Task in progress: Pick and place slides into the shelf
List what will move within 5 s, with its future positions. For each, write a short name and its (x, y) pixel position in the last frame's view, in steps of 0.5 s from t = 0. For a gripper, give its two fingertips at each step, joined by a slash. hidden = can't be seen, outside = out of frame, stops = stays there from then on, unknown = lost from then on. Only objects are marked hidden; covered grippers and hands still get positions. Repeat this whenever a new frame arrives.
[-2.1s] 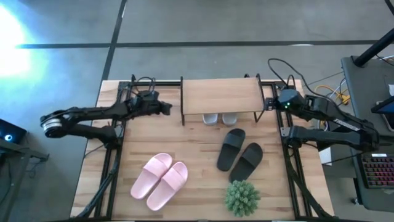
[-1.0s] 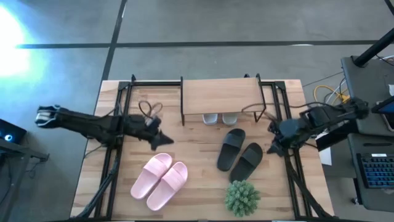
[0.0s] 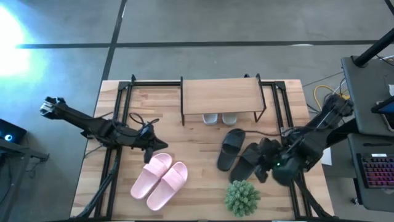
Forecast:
black slide sandal: (246, 163) (246, 163) (246, 163) (246, 163) (246, 163) (246, 163) (245, 163) (245, 162) (246, 161) (244, 140) (242, 119)
robot's left gripper: (168, 145)/(168, 145) (161, 143)/(161, 143) (160, 146)/(160, 146) (163, 149)/(163, 149) (163, 147)/(163, 147) (161, 144)/(161, 144) (162, 143)/(162, 143) stops
robot's right gripper: (251, 162)/(251, 162) (253, 170)/(253, 170) (252, 175)/(252, 175) (248, 166)/(250, 166) (245, 162)/(250, 159) (248, 165)/(254, 160) (246, 163)/(251, 158) (248, 160)/(252, 156) (253, 155)/(254, 154) (242, 148)/(242, 148) (235, 126)/(235, 126)

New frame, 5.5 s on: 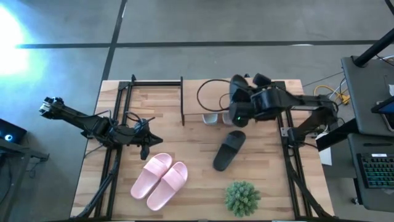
black slide sandal: (239, 99) (243, 94) (246, 90) (249, 93) (250, 94) (250, 92) (250, 92) (251, 92) stops
robot's left gripper: (163, 140)/(163, 140) (163, 129)/(163, 129) stops
robot's right gripper: (244, 90)/(244, 89) (245, 76)/(245, 76) (244, 79)/(244, 79) (248, 82)/(248, 82) (250, 84)/(250, 83) (250, 82)/(250, 82) (251, 80)/(251, 80) (251, 85)/(252, 82) (254, 88)/(254, 83) (255, 89)/(257, 85) (252, 103)/(253, 99)

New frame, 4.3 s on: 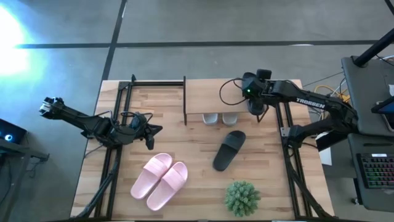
robot's right gripper: (254, 89)/(255, 84) (257, 93)/(259, 89) (246, 123)/(248, 119) (245, 151)/(248, 147) (242, 156)/(245, 152) (236, 155)/(241, 149) (230, 150)/(234, 143) (230, 147)/(234, 141) (234, 140)/(237, 136) (234, 136)/(234, 136) (233, 142)/(233, 141)

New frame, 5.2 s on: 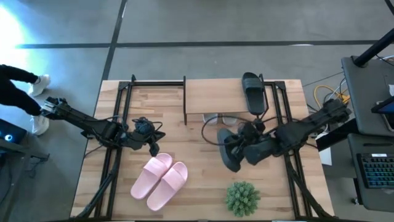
black slide sandal: (229, 150) (229, 117) (229, 108) (230, 99) (230, 90) (232, 92) (235, 94) (240, 97) stops
robot's right gripper: (233, 137)/(233, 137) (235, 102)/(236, 102) (233, 87)/(233, 87) (232, 78)/(232, 77) (230, 80)/(230, 80) (234, 83)/(234, 83) (237, 86)/(238, 82) (243, 90)/(245, 84) (244, 91)/(247, 86) (228, 107)/(230, 103) (226, 102)/(227, 101)

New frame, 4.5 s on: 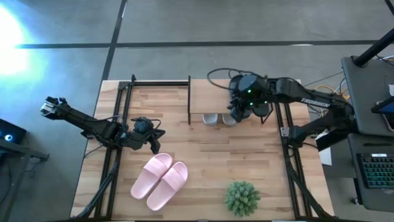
robot's left gripper: (165, 132)/(165, 132) (166, 132)/(166, 132) (166, 133)/(166, 133) (166, 133)/(166, 133) (166, 144)/(166, 144) (154, 139)/(154, 139) (138, 175)/(138, 175) (139, 175)/(139, 176) (145, 170)/(144, 177) (149, 168)/(148, 175) (151, 161)/(151, 168)
robot's right gripper: (228, 107)/(230, 103) (226, 102)/(227, 101) (232, 96)/(232, 96) (229, 94)/(229, 94) (216, 118)/(216, 118) (217, 124)/(217, 124) stops

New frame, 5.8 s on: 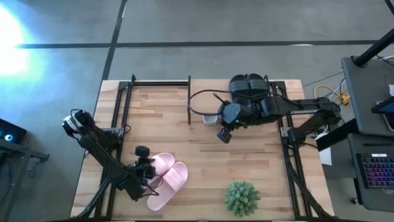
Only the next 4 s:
pink slide sandal: (153, 173) (145, 165) (143, 160) (155, 141) (170, 121) (194, 99) (208, 97) (202, 94) (201, 94)
robot's left gripper: (155, 161)/(155, 162) (147, 153)/(147, 153) (146, 146)/(146, 146) (153, 125)/(153, 125) (168, 107)/(168, 107) (187, 85)/(187, 85) (203, 83)/(203, 83) (194, 81)/(194, 81) (193, 81)/(193, 81)
robot's right gripper: (218, 122)/(218, 122) (217, 133)/(217, 133) (214, 138)/(214, 138) (216, 137)/(216, 137) (217, 134)/(217, 134) (238, 112)/(238, 112) (248, 107)/(248, 107) stops

